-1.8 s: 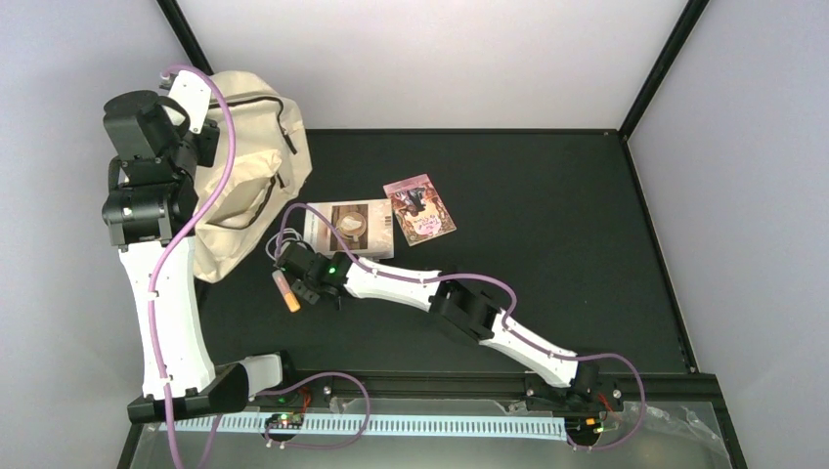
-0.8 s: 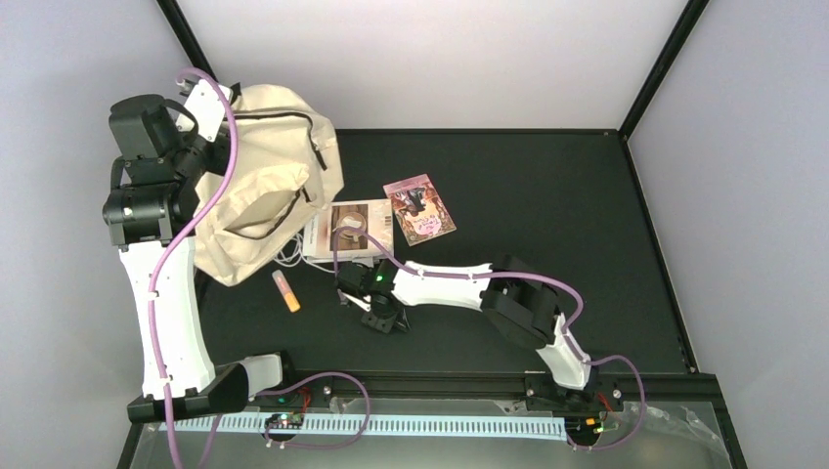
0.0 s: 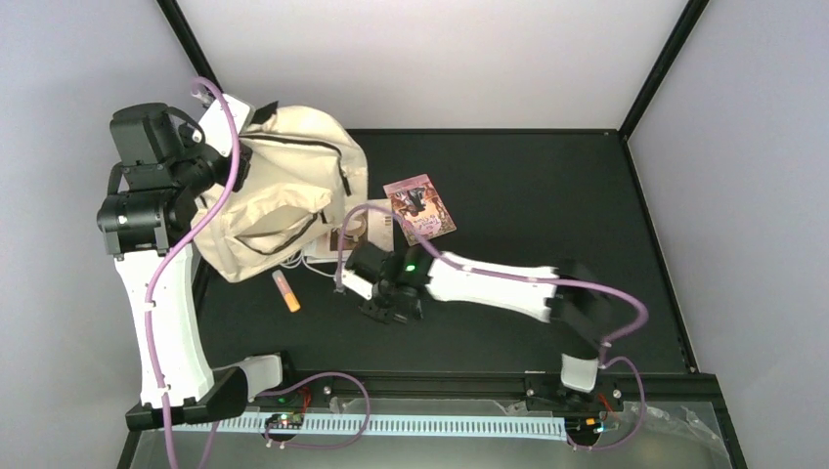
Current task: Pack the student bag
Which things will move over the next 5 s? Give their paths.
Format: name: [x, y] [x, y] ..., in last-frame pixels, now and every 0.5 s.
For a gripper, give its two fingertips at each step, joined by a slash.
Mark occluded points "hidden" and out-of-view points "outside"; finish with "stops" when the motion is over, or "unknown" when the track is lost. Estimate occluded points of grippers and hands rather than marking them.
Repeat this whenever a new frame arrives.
cream backpack: [278, 190] [336, 210] [290, 193] [243, 177] [306, 199] [347, 245] [344, 246] [358, 249] [373, 252] [384, 256] [388, 257]
black marker with red cap: hidden [295, 237] hidden hidden [301, 228] hidden [328, 276] hidden hidden hidden hidden
left gripper: [249, 155]/[246, 162] [286, 155]/[285, 162] [249, 151]/[248, 157] [211, 147]/[211, 153] [265, 160]/[262, 166] [300, 181]/[297, 188] [302, 187]/[299, 193] [293, 188]/[286, 205] [283, 189]/[274, 217] [290, 249]/[280, 276] [296, 270]/[271, 285]
right gripper: [361, 307]/[383, 320] [297, 233]/[292, 248] [293, 231]/[288, 253] [290, 229]/[284, 259] [342, 198]/[330, 243] [370, 184]/[343, 219] [340, 220]/[334, 225] [371, 213]/[365, 218] [401, 205]/[397, 211] [422, 208]/[418, 213] [426, 208]/[422, 213]

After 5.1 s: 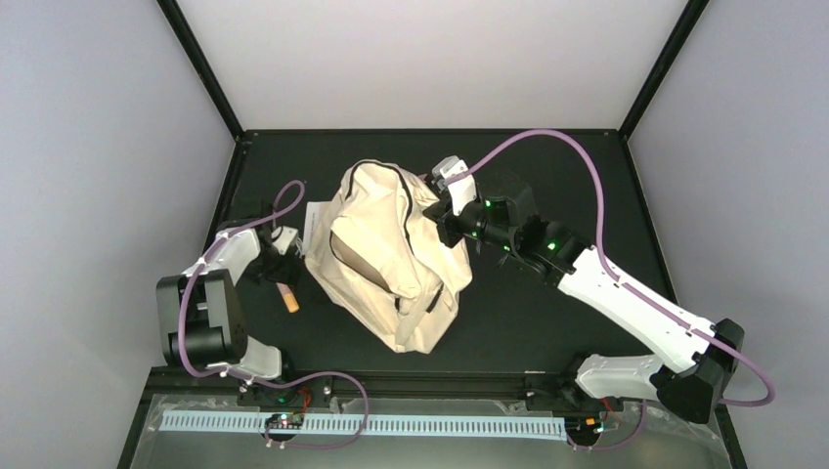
cream backpack: [389, 257] [391, 254] [391, 255] [389, 257] [393, 255] [442, 246] [508, 232] [497, 230] [485, 231] [482, 231] [478, 232]
white charger with coiled cable: [295, 253] [295, 253] [295, 253] [295, 253] [296, 254] [322, 261] [369, 270] [386, 263] [397, 258] [391, 262] [386, 265]
orange and pink highlighter: [286, 291] [281, 295] [266, 281] [317, 210] [435, 130] [447, 130] stops
left gripper: [297, 272]/[267, 282] [289, 282]/[273, 281] [273, 272]/[263, 268] [295, 235]/[288, 237] [358, 215]/[355, 222] [342, 216]/[338, 226] [334, 217]/[325, 232] [356, 245]/[342, 257] [378, 264]/[360, 273] [383, 263]/[369, 271] [388, 262]/[378, 270]
right gripper: [426, 207]/[422, 212] [426, 205]/[422, 210] [424, 207]/[420, 212] [419, 210]/[415, 215] [423, 206]/[419, 211] [480, 200]/[477, 207] [550, 200]/[547, 208] [526, 195]/[523, 201] [503, 194]/[500, 200] stops

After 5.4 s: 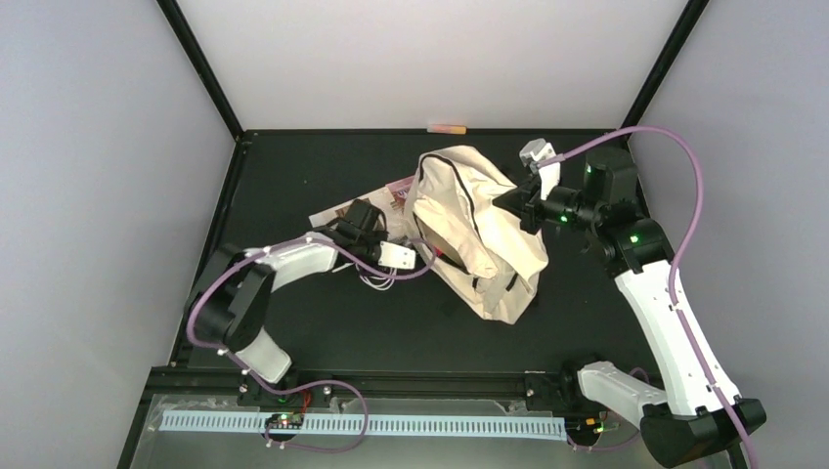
cream backpack: [475, 232] [454, 228] [463, 220] [457, 222] [456, 222] [455, 223] [455, 224] [455, 225] [453, 226] [450, 227] [446, 229]
white charger with coiled cable: [381, 268] [359, 242] [355, 248] [378, 221] [408, 210] [417, 229] [429, 246] [427, 253] [425, 257] stops
black marker with red cap: [446, 258] hidden [431, 252] [422, 254] [421, 254] [421, 254] [421, 255] hidden hidden hidden [413, 260]
white book with coffee photo: [358, 225] [335, 229] stops
left gripper: [392, 262]/[386, 268] [365, 221]/[361, 228] [358, 219]/[353, 225] [382, 186]/[380, 194] [415, 177]/[414, 184] [427, 196]/[425, 204] [440, 221]/[436, 229] [440, 243]/[435, 250] [431, 234]/[425, 255] [413, 201]/[409, 246] [394, 165]/[393, 233]
right gripper: [496, 197]/[492, 202] [479, 185]/[477, 190] [477, 178]/[475, 183] [469, 181]/[466, 187] [468, 181]/[465, 187] [468, 182]/[465, 187] [469, 184]/[467, 189] [473, 185]/[470, 190] [471, 187]/[468, 192] [464, 190]/[462, 196] [457, 195]/[455, 201]

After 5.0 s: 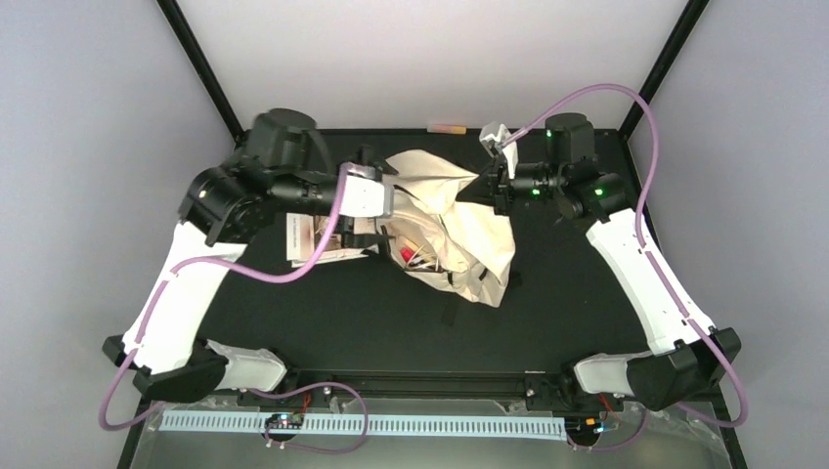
cream backpack: [447, 228] [442, 236] [420, 227] [395, 215] [394, 224] [385, 221] [372, 217] [378, 240] [384, 262] stops
white charger with coiled cable: [421, 260] [419, 268] [413, 264] [410, 258] [415, 265] [402, 257] [383, 238] hidden hidden hidden hidden
black marker with red cap: [413, 259] [410, 270] [400, 274] [395, 275] [404, 285] [395, 282] hidden hidden hidden hidden hidden
white book with coffee photo: [332, 233] [332, 233] [318, 237] [301, 242] [298, 242] stops
left gripper: [396, 170]/[394, 238] [411, 189]/[409, 220] [404, 196]/[402, 203] [382, 186]/[379, 192] [385, 192]/[382, 198] [372, 191]/[369, 197] [327, 179]/[324, 187] [317, 196]/[312, 210] [308, 213]/[300, 233] [327, 206]/[320, 224] [352, 202]/[346, 212]
right gripper: [459, 193]/[456, 200] [452, 200]/[449, 207] [473, 185]/[484, 207] [481, 187]/[503, 220] [438, 239]/[446, 253] [436, 253]/[440, 259] [443, 247]/[446, 256] [443, 240]/[443, 252] [443, 232]/[439, 248] [429, 217]/[426, 231] [415, 214]/[412, 224]

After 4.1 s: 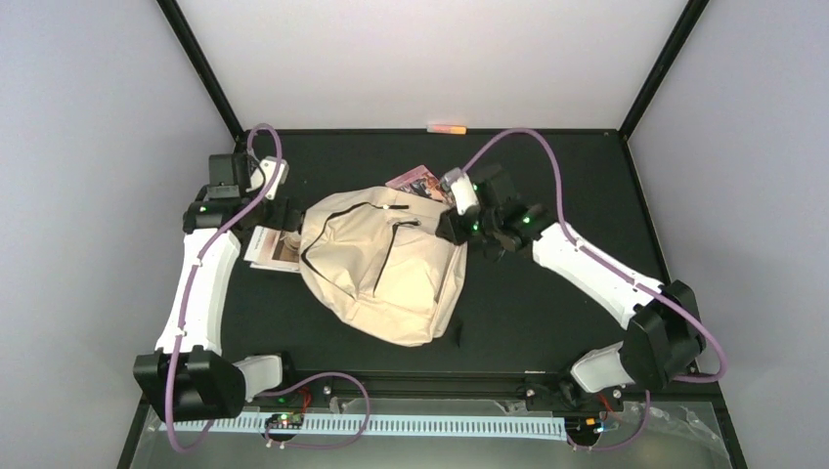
cream backpack: [385, 263] [386, 264] [388, 265] [388, 263] [385, 255] [382, 248] [381, 246] [373, 236] stops
left gripper: [306, 210]/[298, 234] [331, 205]/[325, 222] [357, 201]/[351, 210] [374, 195]/[369, 199] [378, 188]/[373, 192] [381, 180]/[377, 186] [383, 180]/[379, 185] [377, 165]/[373, 172] [375, 162]/[371, 169] [373, 166]/[369, 172] [377, 176]/[373, 181]
right gripper: [440, 220]/[437, 236] [427, 217]/[423, 229] [413, 213]/[410, 223] [406, 211]/[403, 218] [410, 210]/[408, 217] [414, 209]/[413, 215] [414, 206]/[413, 213] [406, 226]/[405, 232] [401, 237]/[399, 243] [404, 236]/[402, 242] [435, 220]/[433, 226]

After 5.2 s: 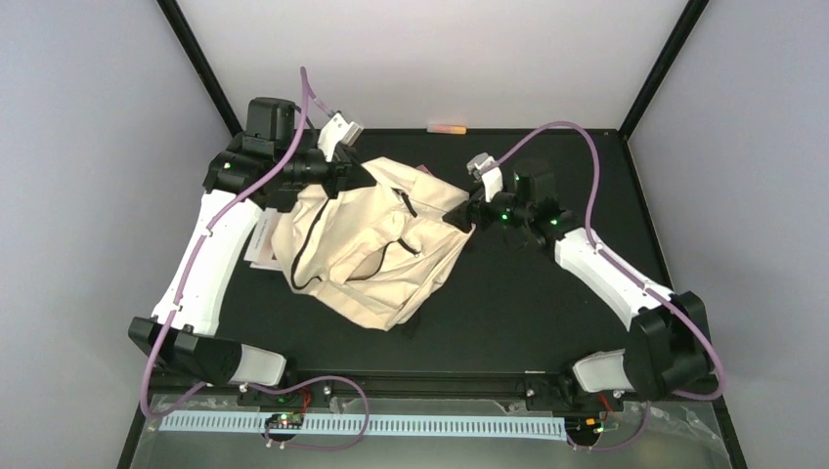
cream backpack: [372, 241] [380, 247] [385, 251] [385, 254] [386, 256] [385, 256] [380, 249] [379, 249] [380, 250] [379, 246] [376, 222]
left gripper: [377, 180]/[373, 185] [365, 194]/[374, 221] [364, 199]/[379, 245] [382, 192]/[392, 250] [400, 185]/[405, 254] [400, 211]/[397, 236] [397, 218]/[393, 228] [396, 218]/[392, 227] [396, 219]/[392, 228] [395, 216]/[391, 225] [382, 189]/[378, 196]
right gripper: [444, 214]/[442, 219] [453, 211]/[450, 217] [458, 208]/[454, 213] [456, 204]/[453, 209] [455, 200]/[452, 205] [452, 197]/[448, 203] [460, 189]/[447, 221] [442, 208]/[429, 239] [418, 233]/[408, 252] [408, 242]/[404, 248] [397, 252]/[396, 258]

